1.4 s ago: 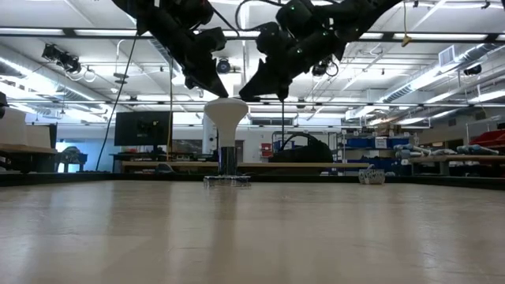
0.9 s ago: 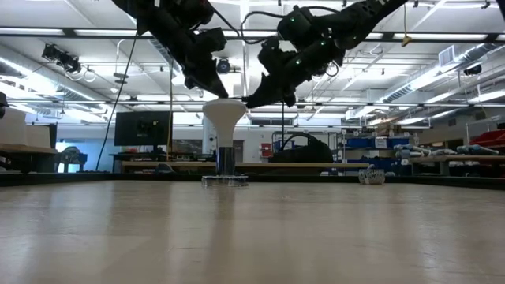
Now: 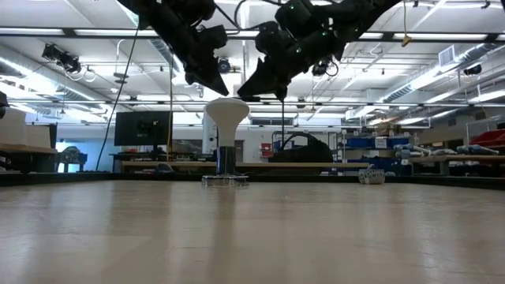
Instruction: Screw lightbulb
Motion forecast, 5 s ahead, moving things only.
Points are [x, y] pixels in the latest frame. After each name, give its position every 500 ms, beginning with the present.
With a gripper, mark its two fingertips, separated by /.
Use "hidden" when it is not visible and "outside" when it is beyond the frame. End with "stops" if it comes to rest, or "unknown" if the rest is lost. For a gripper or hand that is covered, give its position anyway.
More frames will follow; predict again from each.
chrome lamp socket with round base: [225, 166] [225, 166] [224, 166] [224, 166] [223, 166] [221, 166] [221, 166] [223, 166] [224, 166] [232, 166] [238, 166]
robot's left gripper: [228, 93]/[228, 93] [222, 97]/[222, 97] [222, 97]/[222, 97] [222, 97]/[222, 97] [222, 97]/[222, 97] [227, 92]/[227, 92] [219, 95]/[219, 95] [214, 107]/[214, 107] [213, 107]/[213, 107] [217, 99]/[217, 99] [221, 92]/[221, 92]
robot's right gripper: [240, 95]/[240, 95] [245, 108]/[246, 108] [245, 91]/[245, 91] [240, 100]/[240, 101] [242, 106]/[242, 107] [247, 101]/[247, 102] [233, 91]/[233, 92] [235, 102]/[235, 102] [241, 106]/[241, 106] [251, 119]/[252, 119] [256, 106]/[256, 106]

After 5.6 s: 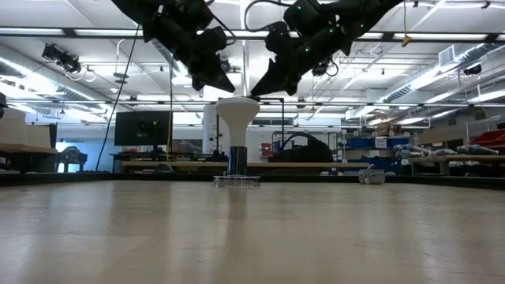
robot's left gripper: [234, 88]/[234, 88] [231, 95]/[231, 95] [230, 96]/[230, 96] [234, 91]/[234, 91] [234, 91]/[234, 91] [235, 93]/[235, 93] [232, 98]/[232, 98] [233, 97]/[233, 97] [243, 89]/[243, 89] [241, 101]/[241, 101] [245, 97]/[245, 97]
robot's right gripper: [253, 94]/[253, 95] [246, 106]/[246, 106] [255, 112]/[256, 112] [265, 104]/[265, 104] [263, 101]/[263, 101] [250, 89]/[250, 89] [253, 104]/[253, 105] [262, 103]/[262, 104] [250, 95]/[250, 96] [253, 110]/[253, 110] [259, 108]/[260, 109]

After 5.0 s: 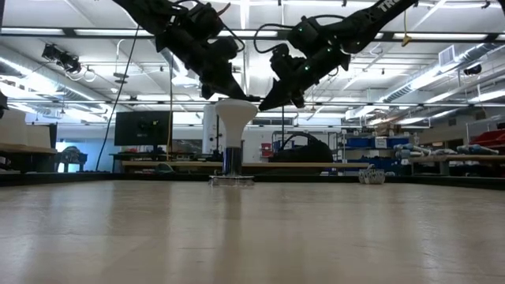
robot's left gripper: [245, 97]/[245, 97] [246, 93]/[246, 93] [246, 92]/[246, 92] [242, 87]/[242, 87] [250, 82]/[250, 82] [241, 97]/[241, 97] [238, 101]/[238, 101] [239, 101]/[239, 101] [236, 85]/[236, 85] [231, 97]/[231, 97] [231, 98]/[231, 98]
robot's right gripper: [259, 108]/[260, 109] [258, 106]/[259, 106] [256, 104]/[256, 104] [257, 94]/[257, 95] [253, 88]/[253, 88] [250, 86]/[250, 87] [250, 89]/[250, 89] [243, 96]/[244, 96] [239, 101]/[239, 101] [243, 107]/[243, 107] [254, 105]/[254, 105]

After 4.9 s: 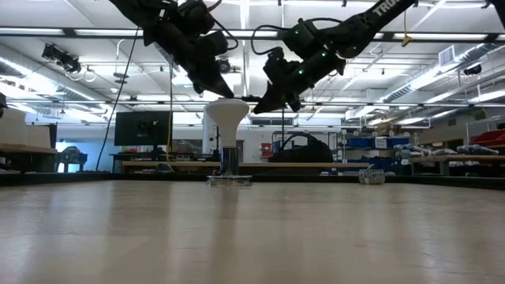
chrome lamp socket with round base: [230, 166] [230, 166] [224, 166] [222, 166] stops
robot's right gripper: [253, 110]/[254, 110] [238, 99]/[238, 100] [249, 111]/[249, 111] [251, 90]/[251, 90] [247, 83]/[247, 84] [241, 90]/[241, 90] [239, 96]/[240, 96] [235, 90]/[235, 90] [236, 92]/[236, 92] [240, 110]/[240, 110] [249, 103]/[249, 103]

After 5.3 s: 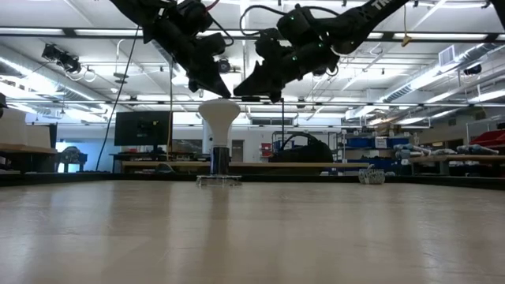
white lightbulb: [219, 123] [219, 123] [219, 123] [220, 123] [221, 121] [225, 115] [229, 112] [235, 113] [230, 109] [224, 106] [223, 117]
chrome lamp socket with round base: [219, 166] [219, 166] [219, 166] [219, 166] [220, 164] [222, 158] [226, 155] [232, 155] [224, 155] [219, 154] [222, 166]
robot's left gripper: [230, 95]/[230, 95] [222, 99]/[222, 99] [221, 100]/[221, 100] [223, 98]/[223, 98] [223, 98]/[223, 98] [229, 93]/[229, 93] [227, 70]/[227, 70] [224, 79]/[224, 79] [206, 128]/[206, 128] [208, 157]/[208, 157] [207, 175]/[207, 175]
robot's right gripper: [235, 92]/[235, 93] [237, 98]/[237, 98] [262, 120]/[263, 121] [227, 125]/[234, 132] [213, 123]/[224, 131] [214, 121]/[222, 127] [226, 115]/[234, 120] [229, 120]/[237, 125] [224, 116]/[231, 122] [218, 113]/[226, 121] [224, 126]/[227, 129]

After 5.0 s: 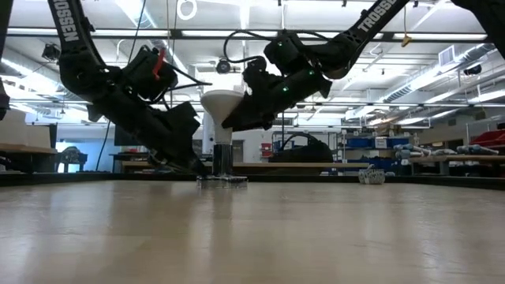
robot's left gripper: [207, 175]/[207, 175] [208, 174]/[208, 174] [209, 174]/[209, 174] [209, 173]/[209, 173] [217, 164]/[217, 164] [220, 124]/[220, 124] [224, 66]/[224, 66] [221, 93]/[221, 93] [220, 98]/[220, 98] [224, 94]/[224, 94] [229, 87]/[229, 87]
robot's right gripper: [224, 126]/[227, 129] [233, 118]/[236, 122] [226, 113]/[237, 122] [223, 105]/[235, 114] [243, 95]/[253, 101] [249, 89]/[250, 89] [241, 83]/[242, 83] [240, 95]/[240, 95] [249, 106]/[249, 106] [247, 94]/[247, 95] [241, 87]/[241, 88]

